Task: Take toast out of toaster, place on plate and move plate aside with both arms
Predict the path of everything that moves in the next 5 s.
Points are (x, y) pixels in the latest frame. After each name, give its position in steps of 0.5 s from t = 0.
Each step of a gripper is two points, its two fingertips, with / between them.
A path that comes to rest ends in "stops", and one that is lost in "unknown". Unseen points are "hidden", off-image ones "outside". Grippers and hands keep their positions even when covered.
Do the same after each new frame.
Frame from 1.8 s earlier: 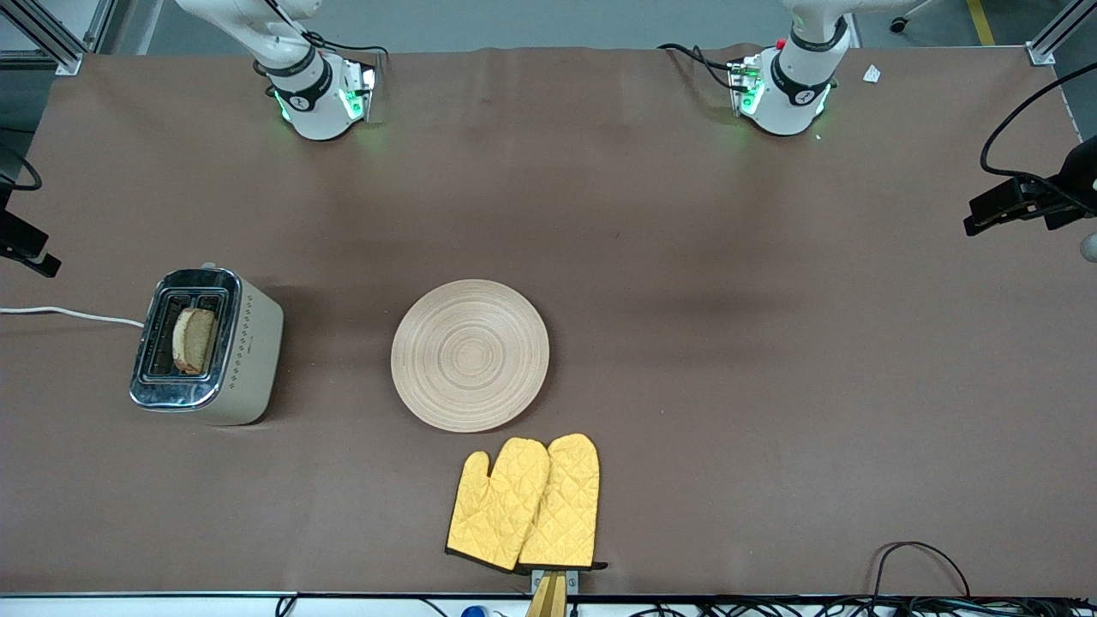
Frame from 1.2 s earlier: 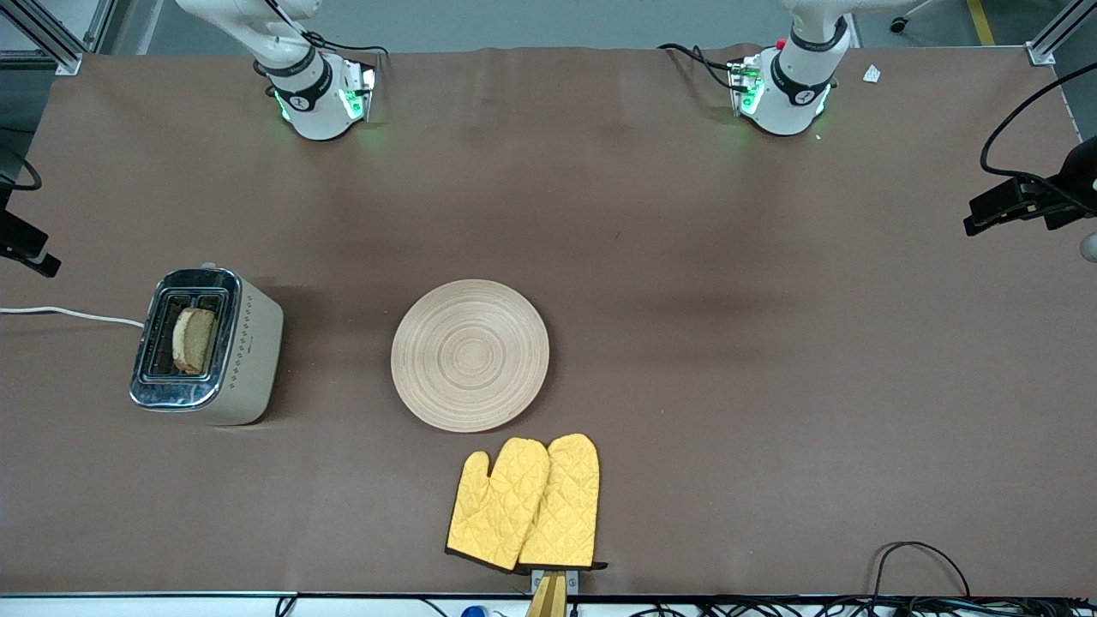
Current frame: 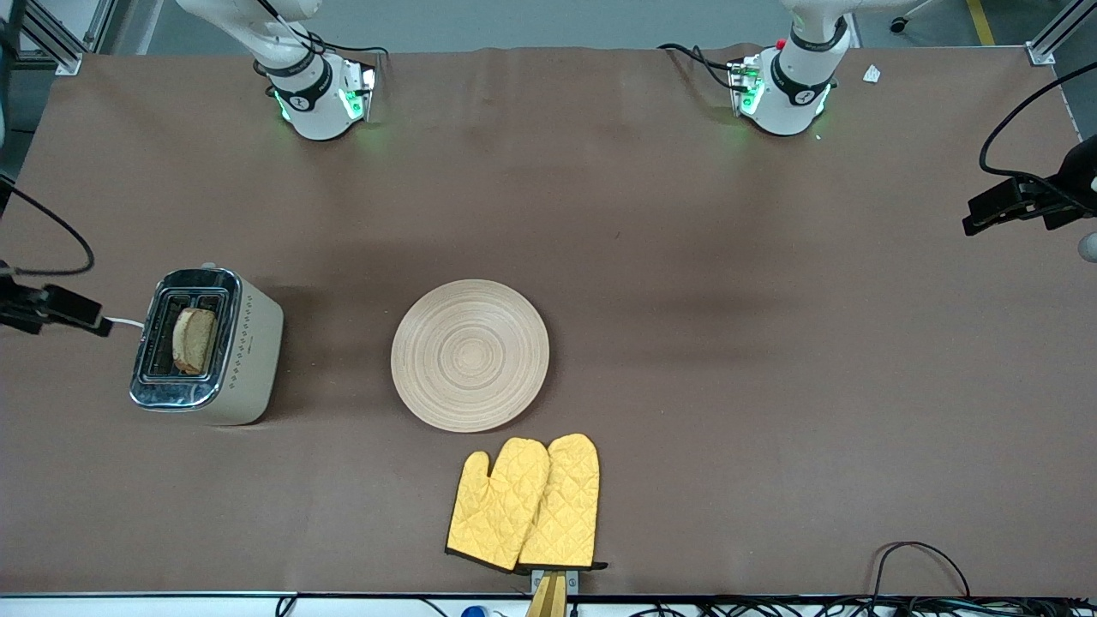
slice of toast: (194, 339) (194, 339) (194, 339) (191, 341) (222, 332) (337, 342) hidden (456, 362) (466, 366) stops
robot's left gripper: (969, 229)/(1042, 223) (968, 229)/(1042, 223) (966, 228)/(1040, 224) (967, 228)/(1041, 223) (967, 229)/(1040, 224) (966, 229)/(1039, 224) (963, 228)/(1036, 224) (963, 228)/(1037, 224) (963, 228)/(1037, 224) (933, 213)/(1002, 212) (846, 246)/(893, 249)
robot's right gripper: (40, 326)/(105, 329) (129, 346)/(182, 349) (168, 338)/(193, 339) (181, 342)/(184, 343) (164, 317)/(168, 317) (335, 329)/(339, 330) (417, 337)/(420, 338) (448, 354)/(465, 361) (429, 363)/(478, 376) (264, 378)/(320, 383) (156, 364)/(218, 364)

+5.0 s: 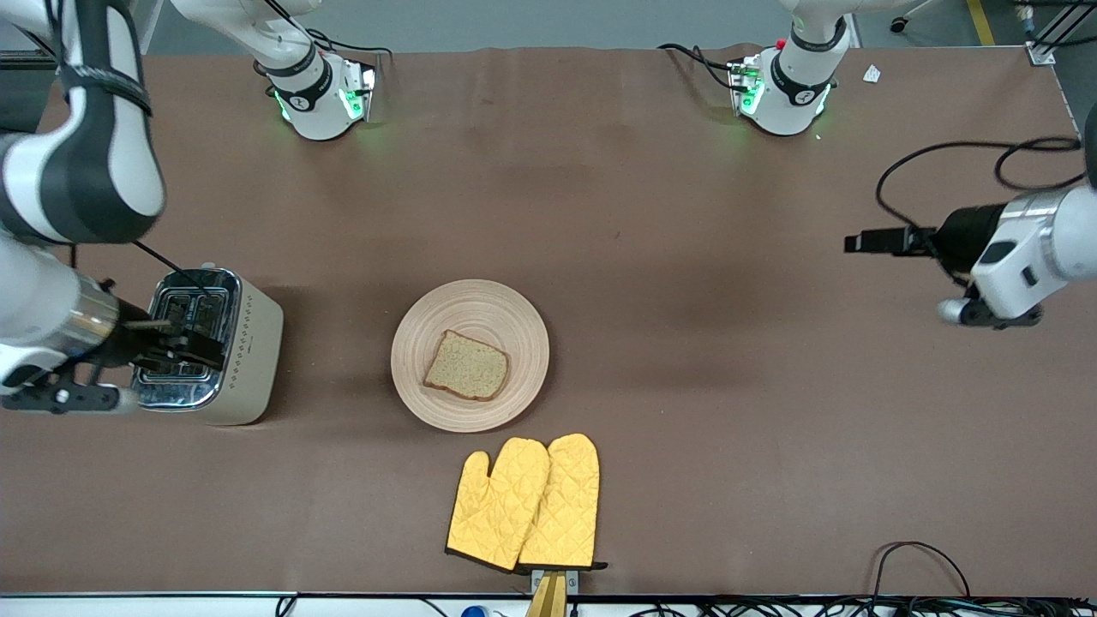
slice of toast: (466, 367) (466, 367) (466, 367) (466, 367) (466, 367) (466, 367) (464, 367) (488, 359) (531, 346) (573, 333) (645, 325)
round wooden plate: (470, 355) (470, 355) (470, 355) (470, 355) (470, 355) (470, 355) (468, 356) (494, 349) (538, 337) (581, 324) (655, 317)
robot's left gripper: (845, 247)/(891, 250) (743, 304)/(779, 302) (627, 313)/(660, 310) (567, 313)/(595, 313) (541, 326)/(570, 327) (525, 337)/(552, 339) (516, 339)/(534, 340) (520, 344)/(524, 344) (531, 356)/(535, 356) (615, 338)/(618, 339) (724, 312)/(726, 314)
robot's right gripper: (155, 363)/(216, 363) (50, 302)/(121, 301) (40, 282)/(112, 284) (22, 264)/(96, 267) (24, 264)/(97, 267) (26, 263)/(99, 266) (26, 263)/(99, 266) (29, 256)/(101, 260) (24, 247)/(97, 251) stops

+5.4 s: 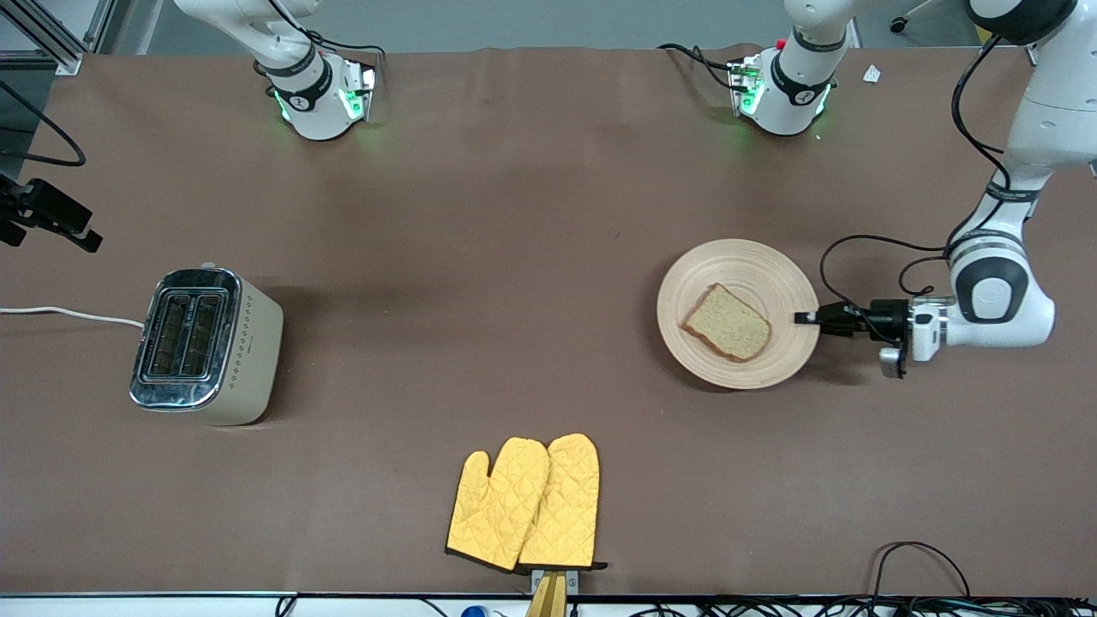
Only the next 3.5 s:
slice of toast: (727, 322) (763, 342) (787, 355) stops
round wooden plate: (739, 314) (772, 332) (794, 344) stops
robot's left gripper: (798, 321)/(799, 322) (851, 340)/(852, 341) (851, 338)/(851, 343) (877, 340)/(885, 344) (886, 344)/(913, 351) (974, 307)/(1030, 327) (981, 259)/(1046, 284) (896, 215)/(971, 230)

